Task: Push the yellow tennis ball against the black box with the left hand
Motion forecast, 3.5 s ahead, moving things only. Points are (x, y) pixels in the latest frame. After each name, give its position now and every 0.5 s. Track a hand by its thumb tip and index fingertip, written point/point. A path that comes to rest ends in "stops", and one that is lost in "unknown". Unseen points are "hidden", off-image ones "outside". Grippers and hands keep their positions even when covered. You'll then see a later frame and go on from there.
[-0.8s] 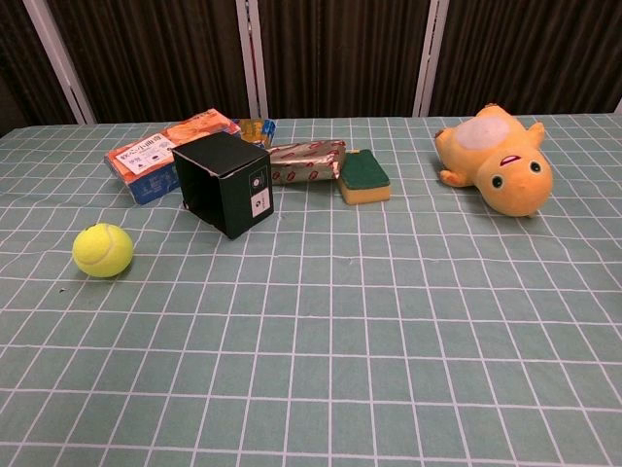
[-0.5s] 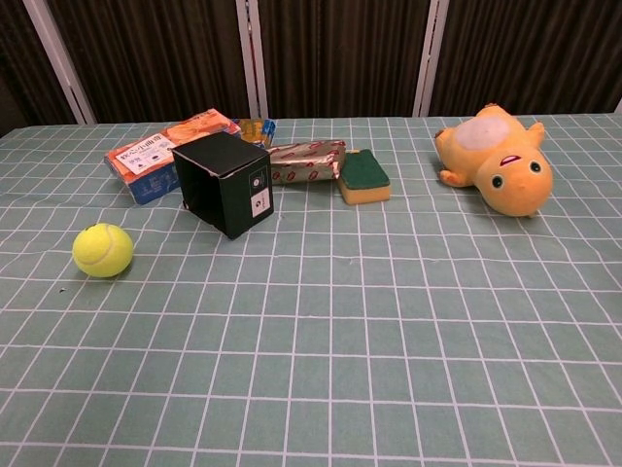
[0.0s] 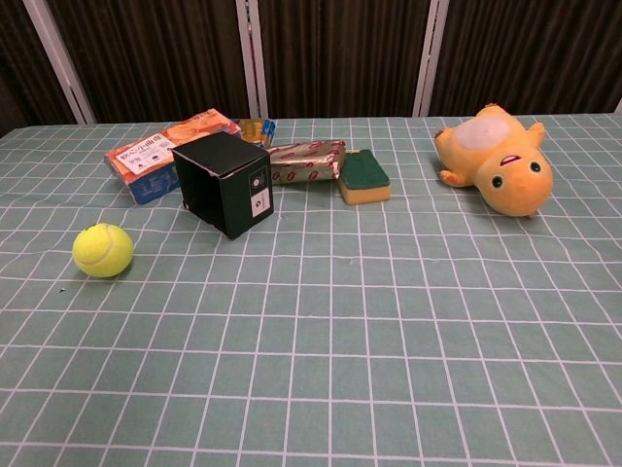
yellow tennis ball: (103, 250) (103, 250) (121, 240) (140, 228) (166, 214) (195, 202) (215, 194) (218, 194)
silver robot hand: outside (29, 323)/(32, 313) (57, 302)/(61, 294) (84, 282)/(90, 275) (113, 265)/(123, 257) (140, 255)/(158, 243) (143, 253)/(185, 223) (137, 252)/(197, 202)

